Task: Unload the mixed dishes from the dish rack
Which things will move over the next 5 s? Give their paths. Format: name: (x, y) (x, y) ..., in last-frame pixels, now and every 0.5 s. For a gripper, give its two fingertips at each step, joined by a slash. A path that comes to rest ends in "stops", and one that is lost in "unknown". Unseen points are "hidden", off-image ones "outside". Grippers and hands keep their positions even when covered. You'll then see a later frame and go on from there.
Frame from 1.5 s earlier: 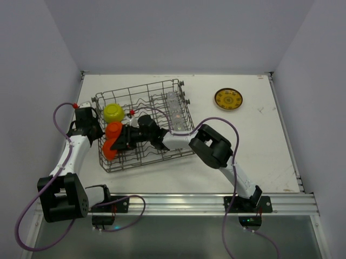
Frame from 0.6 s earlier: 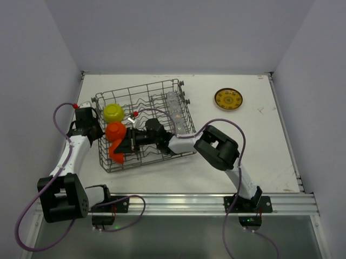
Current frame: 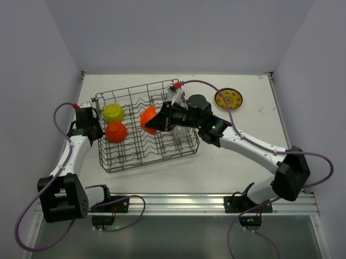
orange bowl: (149, 120) (181, 122) (213, 124) (223, 125) stops
robot's right gripper: (146, 124)/(147, 124) (212, 118)/(214, 118) (213, 127)/(216, 127) (211, 121)/(222, 120) (171, 121)/(185, 119) (127, 121)/(140, 122) (118, 118)/(132, 121) (115, 125)/(128, 127) (114, 126)/(128, 129) (113, 127)/(127, 131) (110, 128)/(123, 132)

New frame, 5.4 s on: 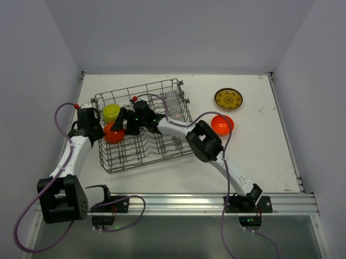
orange bowl: (114, 133) (113, 132) (112, 131) (111, 130) (110, 128) (111, 130) (117, 131) (145, 116) (210, 107) (228, 115) (224, 123)
robot's right gripper: (111, 130)/(123, 133) (111, 130)/(121, 133) (109, 129)/(118, 131) (107, 129)/(114, 131) (107, 129)/(109, 130) (107, 132)/(109, 132) (115, 135)/(115, 135) (127, 121)/(127, 121) (205, 106)/(206, 106) (217, 111)/(218, 111) (214, 122)/(216, 122)

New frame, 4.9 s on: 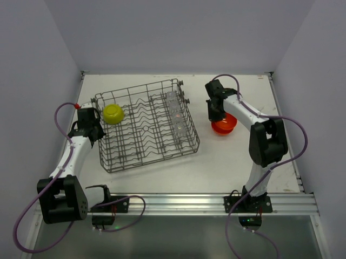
robot's left gripper: (99, 134)/(99, 134) (99, 134)/(99, 134) (99, 134)/(99, 134) (99, 134)/(99, 134) (99, 134)/(99, 134) (99, 134)/(99, 134) (97, 134)/(99, 133) (93, 133)/(103, 129) (93, 128)/(109, 123) (110, 102)/(129, 102) (114, 99)/(128, 102)
robot's right gripper: (215, 122)/(215, 121) (210, 122)/(217, 121) (213, 119)/(216, 119) (213, 121)/(214, 121) (212, 122)/(214, 122) (214, 115)/(222, 114) (208, 111)/(224, 110) (194, 115)/(210, 112) (187, 116)/(200, 113) (198, 128)/(213, 126) (206, 136)/(222, 135)

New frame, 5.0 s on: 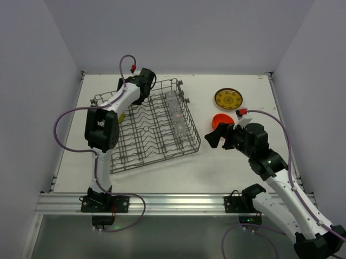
robot's left gripper: (114, 99)/(128, 103) (114, 103)/(127, 108) (113, 106)/(126, 110) (111, 108)/(125, 112) (110, 108)/(124, 112) (110, 107)/(123, 112) (108, 107)/(122, 113) (108, 107)/(121, 113) (107, 106)/(120, 112) (106, 105)/(119, 110) (105, 106)/(117, 112)

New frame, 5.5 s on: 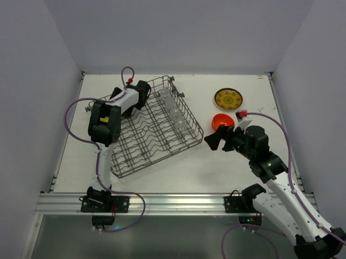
lime green bowl: (110, 116) (109, 116) (108, 117) (107, 117) (107, 117) (109, 115) (111, 111) (137, 113) (168, 129) (179, 138) (215, 124)
robot's left gripper: (104, 107)/(115, 114) (103, 112)/(112, 118) (102, 110)/(110, 114) (103, 110)/(108, 113) (102, 109)/(107, 112) (102, 109)/(102, 109) (102, 108)/(102, 109) (115, 96)/(115, 96) (162, 131)/(163, 131) (167, 134)/(168, 135) (131, 126)/(152, 128)
robot's right gripper: (205, 138)/(221, 136) (205, 138)/(221, 136) (205, 138)/(221, 136) (205, 138)/(221, 136) (205, 138)/(221, 136) (205, 138)/(221, 136) (205, 138)/(221, 136) (204, 137)/(220, 135) (183, 136)/(197, 132) (189, 136)/(190, 135) (231, 124)/(232, 124)

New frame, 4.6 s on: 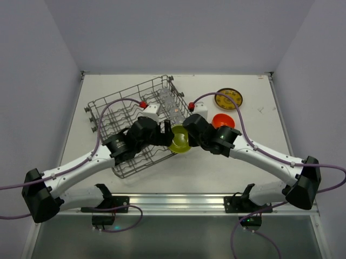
lime green bowl: (180, 139) (230, 118) (224, 121) stops
robot's left gripper: (156, 132)/(173, 134) (126, 128)/(147, 131) (122, 139)/(143, 143) (121, 139)/(142, 142) (122, 140)/(142, 143) (156, 128)/(175, 133) (173, 118)/(188, 125) (174, 116)/(188, 121) (179, 118)/(188, 121) (181, 115)/(190, 118) (181, 112)/(190, 115)
robot's right gripper: (192, 136)/(192, 135) (241, 123)/(242, 123) (234, 125)/(235, 126) (230, 123)/(234, 125) (230, 116)/(242, 121) (229, 123)/(247, 127) (221, 137)/(236, 138) (220, 139)/(235, 139) (219, 140)/(234, 140) (219, 140)/(234, 140) (213, 142)/(224, 140)

